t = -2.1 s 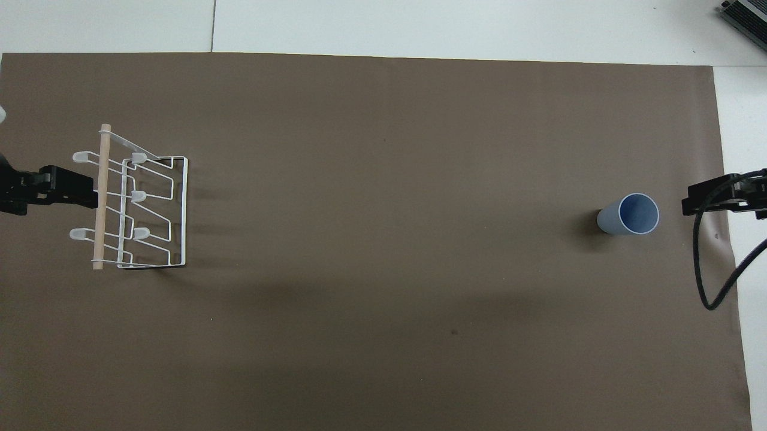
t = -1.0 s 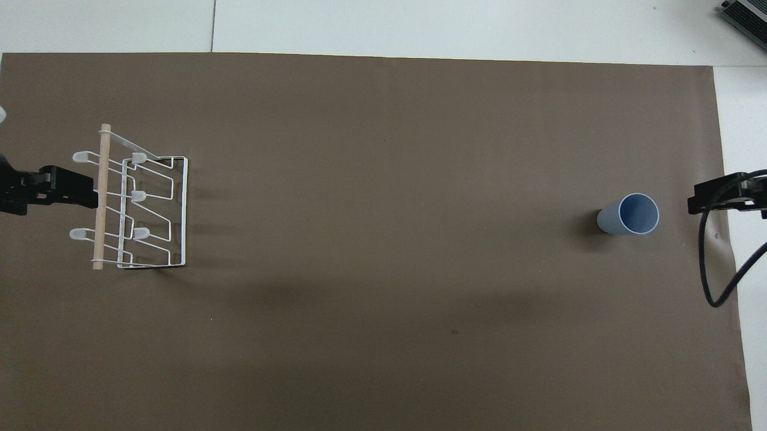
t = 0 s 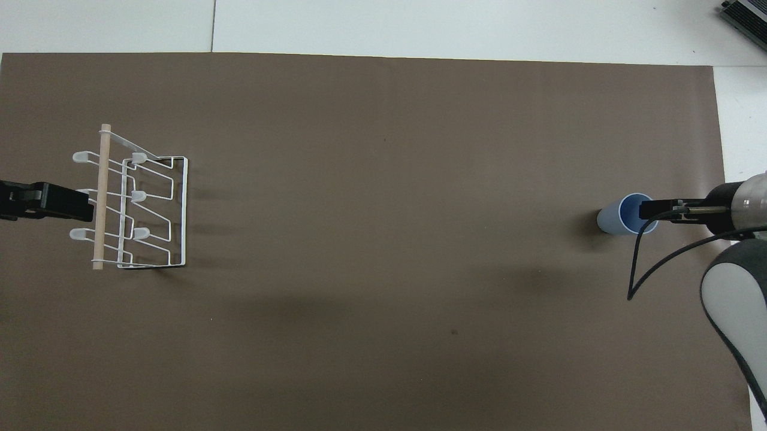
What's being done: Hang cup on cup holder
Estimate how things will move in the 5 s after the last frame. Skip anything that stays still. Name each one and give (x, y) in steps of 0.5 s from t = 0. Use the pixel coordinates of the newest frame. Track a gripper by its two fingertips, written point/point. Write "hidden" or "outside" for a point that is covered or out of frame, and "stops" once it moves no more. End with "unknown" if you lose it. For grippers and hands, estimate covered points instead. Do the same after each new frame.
blue plastic cup: (628, 214) (628, 214) (628, 214) (628, 214) (626, 215) (623, 220) (608, 218) (547, 207) (457, 188) (376, 180) (313, 179)
robot's left gripper: (89, 209)/(19, 209) (81, 210)/(10, 208) (86, 211)/(16, 208) (88, 212)/(18, 209) (89, 213)/(19, 209) (90, 214)/(20, 210) (89, 214)/(19, 210) (89, 214)/(19, 211) (88, 221)/(18, 218) (104, 239)/(36, 253) (142, 211)/(93, 258)
robot's right gripper: (698, 214)/(644, 211) (667, 210)/(618, 212) (647, 207)/(601, 210) (631, 219)/(587, 222) (617, 221)/(593, 223) (607, 222)/(604, 222) (604, 221)/(601, 221) (542, 211)/(540, 211) (454, 187)/(453, 187) (376, 181)/(375, 180) (325, 174)/(325, 173)

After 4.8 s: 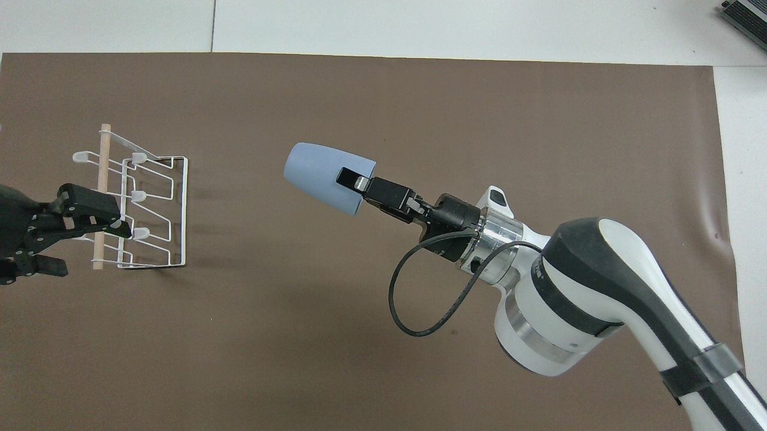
blue plastic cup: (330, 177) (284, 182) (286, 182) (289, 182) (293, 183) (294, 184) (294, 185) (294, 186) (285, 183) (245, 171) (189, 159)
robot's left gripper: (128, 227)/(70, 264) (167, 162)/(142, 225) (184, 122)/(175, 193) (252, 146)/(230, 207) (289, 145)/(262, 200) (297, 144)/(267, 194) (303, 147)/(279, 186) (303, 147)/(279, 185) (299, 145)/(275, 184) (262, 137)/(237, 173) (198, 122)/(163, 148)
robot's right gripper: (338, 176)/(338, 175) (301, 182)/(302, 181) (301, 184)/(302, 183) (303, 183)/(304, 182) (308, 182)/(309, 181) (308, 182)/(309, 181) (308, 184)/(308, 183) (311, 184)/(312, 180) (326, 194)/(322, 181) (344, 188)/(326, 178) (372, 178)/(332, 187)

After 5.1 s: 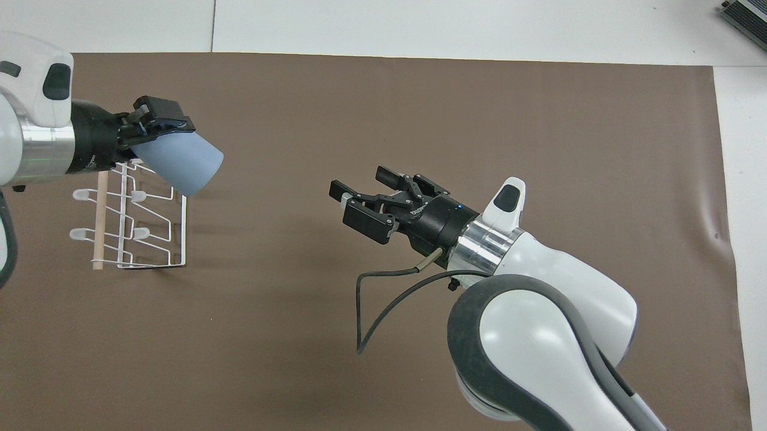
blue plastic cup: (177, 157) (144, 140) (123, 128) (119, 129) (122, 129) (121, 133) (138, 152) (154, 170) stops
robot's left gripper: (188, 123)/(152, 145) (162, 117)/(121, 123) (135, 105)/(91, 103) (141, 115)/(99, 112) (143, 114)/(101, 109) (141, 118)/(100, 113) (147, 124)/(105, 119) (152, 129)/(100, 123) (138, 149)/(84, 142) (123, 185)/(63, 183) (114, 209)/(49, 208)
robot's right gripper: (377, 173)/(335, 187) (433, 129)/(387, 160) (503, 111)/(468, 161) (562, 154)/(539, 208) (604, 208)/(566, 246) (637, 225)/(582, 229) (653, 215)/(598, 207) (679, 201)/(622, 193) (721, 205)/(658, 198) (734, 207)/(671, 199) (732, 207)/(669, 199)

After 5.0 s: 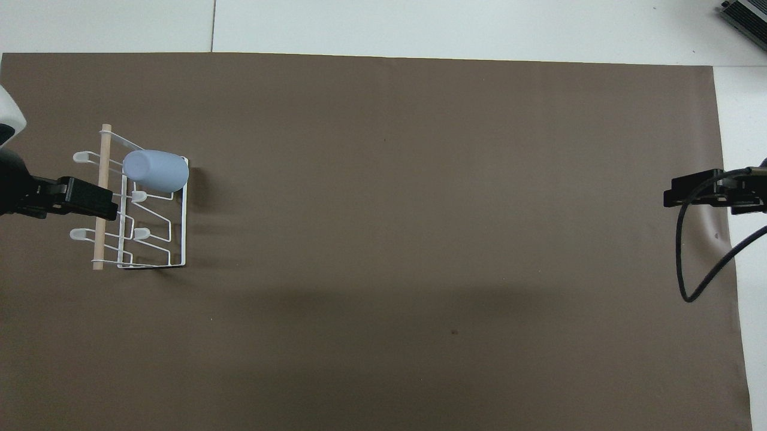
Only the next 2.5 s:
robot's left gripper: (112, 209)/(47, 208) (103, 205)/(35, 206) (100, 203)/(31, 204) stops

